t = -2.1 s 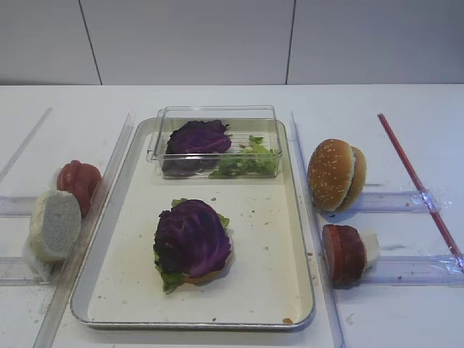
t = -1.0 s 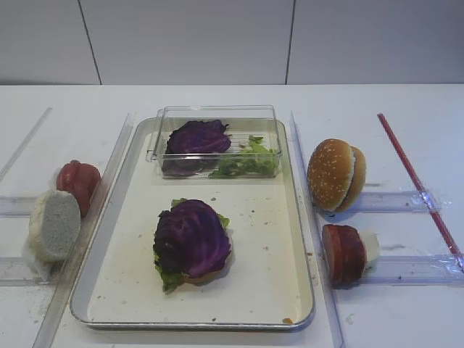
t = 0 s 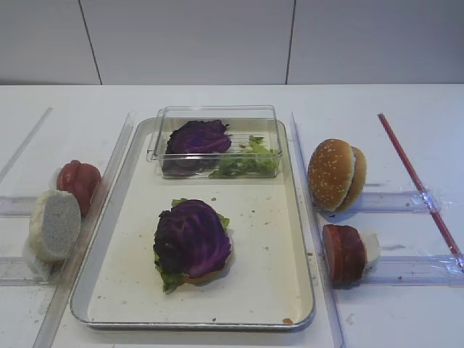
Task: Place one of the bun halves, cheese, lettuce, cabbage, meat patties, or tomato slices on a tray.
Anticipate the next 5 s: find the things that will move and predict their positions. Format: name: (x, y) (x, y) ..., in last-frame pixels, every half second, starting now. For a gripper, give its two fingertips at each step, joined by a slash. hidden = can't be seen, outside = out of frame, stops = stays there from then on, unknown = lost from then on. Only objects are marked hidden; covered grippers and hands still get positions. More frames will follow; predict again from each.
robot's right gripper: outside outside outside outside outside outside outside (448, 81)/outside (405, 72)/(448, 91) (379, 84)/(418, 102) (344, 95)/(375, 116)

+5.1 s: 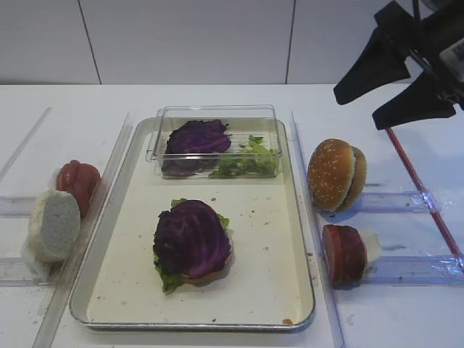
robot's right gripper: (342, 97)/(371, 117) (319, 125)/(346, 138) (328, 124)/(357, 132) (325, 140)/(353, 149) (328, 145)/(349, 152) (324, 153)/(344, 161) (327, 154)/(342, 160) (328, 155)/(340, 160) (330, 156)/(338, 159) (327, 154)/(335, 158) (327, 152)/(335, 155)

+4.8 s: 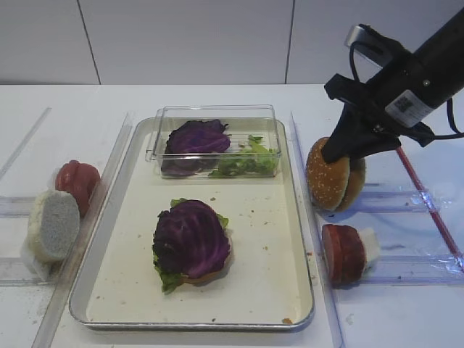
sesame bun top: (328, 173) (327, 167) (317, 159) (302, 164) (287, 171) (270, 175) (248, 172) (227, 169) (198, 189) (191, 201) (186, 211)
robot's right gripper: (327, 155)/(335, 159) (327, 148)/(335, 152) (319, 140)/(327, 144) (306, 127)/(313, 132) (293, 148)/(299, 154) (281, 150)/(285, 158) (257, 146)/(261, 155) (248, 137)/(253, 147) (210, 170)/(214, 179) (202, 176)/(207, 186) (204, 192)/(209, 201)

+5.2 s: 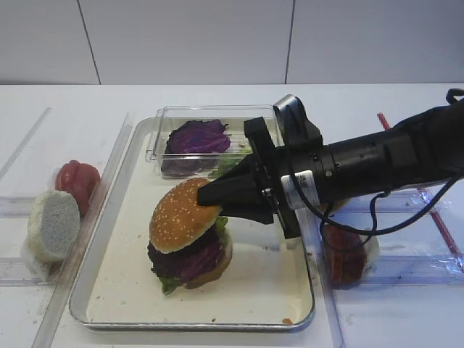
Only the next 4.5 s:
sesame bun top: (185, 215) (188, 220) (188, 220) (187, 225) stops
robot's right gripper: (204, 195)/(209, 203) (199, 186)/(214, 211) (200, 194)/(219, 213) (210, 199)/(231, 213) (216, 189)/(240, 201) (218, 168)/(243, 182) (235, 157)/(263, 167) (289, 164)/(320, 164) (360, 164)/(395, 155) (381, 155)/(418, 152)

